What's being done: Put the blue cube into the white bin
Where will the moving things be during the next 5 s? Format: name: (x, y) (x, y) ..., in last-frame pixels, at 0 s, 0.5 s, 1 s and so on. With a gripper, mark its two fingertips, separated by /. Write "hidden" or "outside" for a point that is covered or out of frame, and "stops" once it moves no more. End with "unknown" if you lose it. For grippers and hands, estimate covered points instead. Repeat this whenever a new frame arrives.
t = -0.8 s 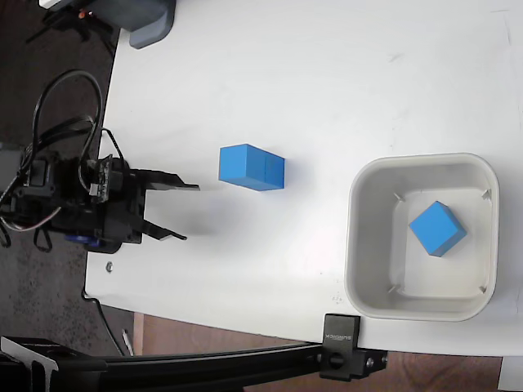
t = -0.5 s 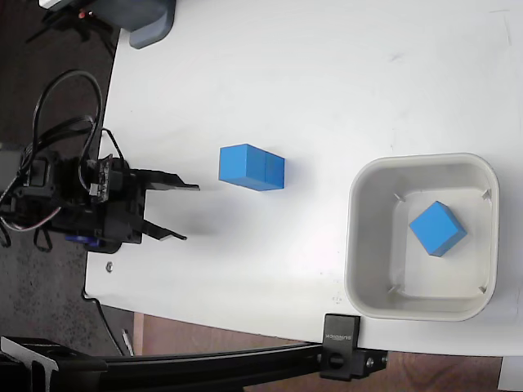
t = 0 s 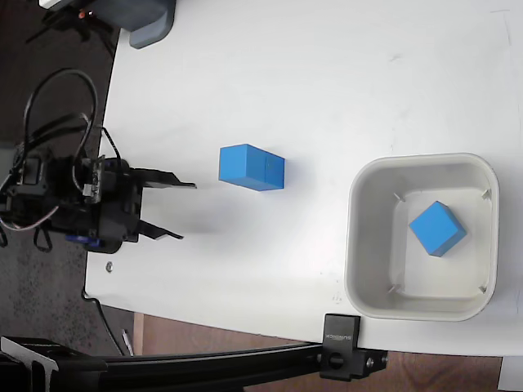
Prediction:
blue cube: (242, 163) (242, 163) (242, 163) (242, 163) (242, 163) (242, 163) (242, 163) (242, 163) (240, 164) (243, 166) (284, 177)
black gripper: (195, 185)/(183, 238) (203, 147)/(195, 206) (217, 125)/(212, 184) (229, 124)/(224, 182) (235, 130)/(230, 186) (241, 133)/(236, 189) (246, 136)/(240, 191) (248, 139)/(243, 191) (247, 144)/(243, 189) (249, 147)/(248, 188) (290, 151)/(292, 203)

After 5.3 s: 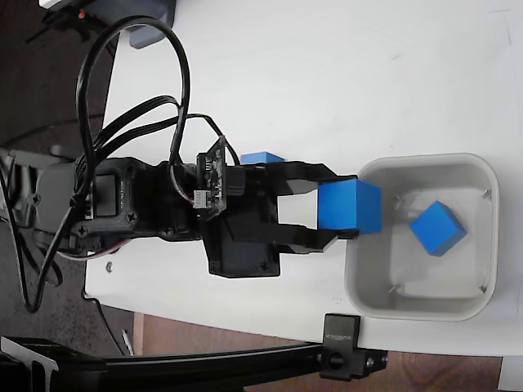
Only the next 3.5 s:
blue cube: (350, 207) (408, 227) stops
blue cube: (438, 229) (452, 233) stops
black gripper: (357, 179)/(358, 234) (279, 177)/(267, 246) (192, 185)/(181, 239) (194, 186)/(183, 240) (196, 188)/(184, 240) stops

